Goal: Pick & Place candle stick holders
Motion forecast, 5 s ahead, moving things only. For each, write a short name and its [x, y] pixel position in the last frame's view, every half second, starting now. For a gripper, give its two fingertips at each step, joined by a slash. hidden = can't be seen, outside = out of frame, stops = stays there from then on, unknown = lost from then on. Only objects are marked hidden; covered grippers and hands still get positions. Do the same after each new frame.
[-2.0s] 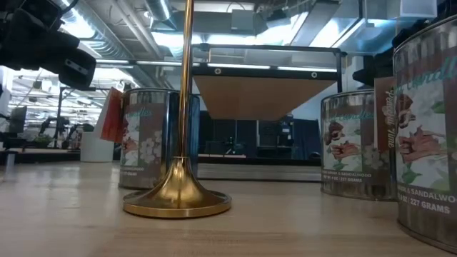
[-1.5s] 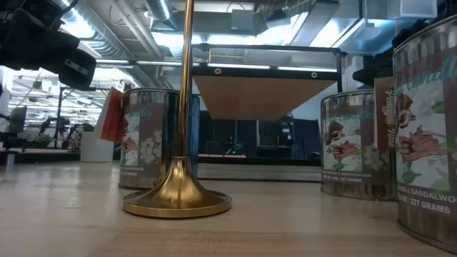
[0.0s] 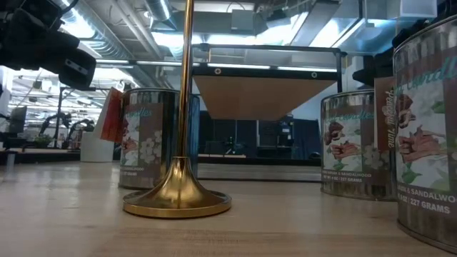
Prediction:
robot's left gripper: [74, 44]/[74, 44] [74, 44]/[74, 44] outside [116, 21]/[116, 21] [123, 27]/[123, 27] [122, 31]/[122, 31] [123, 28]/[123, 28] [123, 30]/[123, 30] stops
robot's right gripper: [353, 76]/[353, 77] [361, 25]/[361, 26] outside outside outside outside outside outside outside outside outside

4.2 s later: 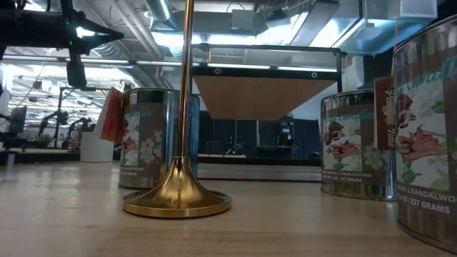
gold candlestick holder: hidden hidden hidden hidden hidden hidden hidden [454, 94] [453, 94] [447, 94] [442, 94]
robot's right gripper: outside outside outside outside outside outside outside [454, 93]/outside outside outside outside

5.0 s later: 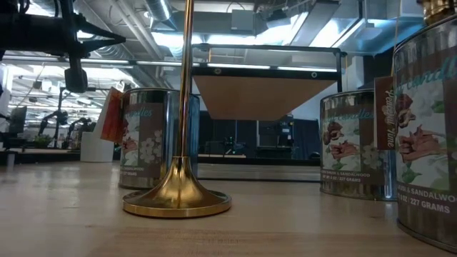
robot's left gripper: [126, 40]/[126, 40] [126, 40]/[126, 39] [126, 44]/[126, 44] [127, 47]/[127, 46] [140, 37]/[140, 37] [154, 42]/[154, 42] [154, 41]/[154, 41] [155, 39]/[155, 39] [156, 38]/[156, 37] [157, 33]/[157, 33] [157, 32]/[157, 32]
robot's right gripper: outside outside outside outside outside outside outside outside outside/[449, 82] [448, 48]/[423, 80] [437, 62]/[427, 75]

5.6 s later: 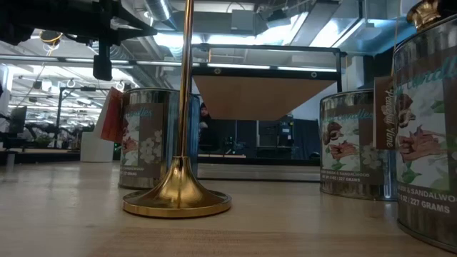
gold candlestick holder: [437, 94] [414, 78] [391, 62] [375, 51] [389, 57] [397, 52] [348, 17] [319, 1] [303, 6] [286, 15] [269, 24]
robot's left gripper: [157, 32]/[157, 32] [157, 33]/[157, 32] [155, 35]/[155, 35] [161, 30]/[161, 30] [162, 31]/[162, 31] [163, 35]/[163, 35] [164, 20]/[164, 20] outside outside [266, 10]/[270, 1] [261, 20]/[266, 13]
robot's right gripper: [436, 69]/[434, 73] [443, 53]/[441, 55] [394, 29]/[394, 31] [352, 35]/[352, 37] [370, 47]/[370, 49] [391, 55]/[392, 56] [336, 20]/[336, 22] outside outside outside [267, 12]/[267, 13]

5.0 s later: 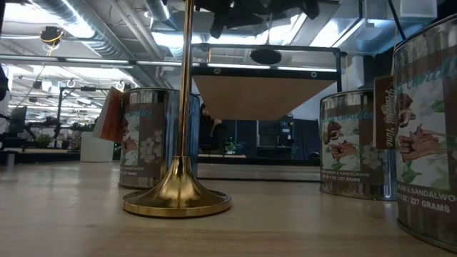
gold candlestick holder: [269, 24] [267, 26] [264, 27] [260, 30] [254, 35] [248, 39] [244, 44] [248, 47] [252, 53] [251, 60] [249, 68]
robot's left gripper: [261, 20]/[266, 13] [262, 25]/[267, 17] [268, 30]/[272, 23] [270, 27]/[270, 25] [265, 34]/[265, 33] [248, 48]/[248, 47] [250, 46]/[250, 45] [246, 52]/[246, 52] [252, 61]/[252, 61] [252, 68]/[253, 68] [250, 73]/[250, 73]
robot's right gripper: [267, 12]/[267, 13] [263, 4]/[264, 5] [261, 11]/[262, 12] [262, 12]/[263, 13] [263, 11]/[266, 16] [267, 9]/[273, 21] outside outside outside outside outside

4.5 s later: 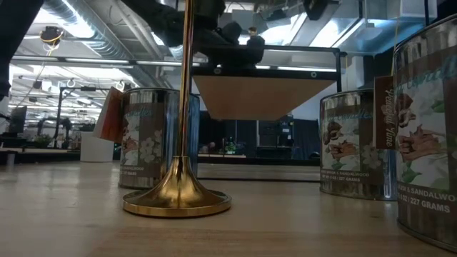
gold candlestick holder: [251, 60] [249, 68] [246, 76] stops
robot's left gripper: [252, 68]/[253, 68] [250, 73]/[250, 73] [245, 87]/[246, 87] [249, 85]/[250, 85] [248, 85]/[250, 84] [248, 85]/[253, 84] [241, 71]/[248, 68] [235, 71]/[242, 67] [241, 50]/[246, 40] [245, 8]/outside outside

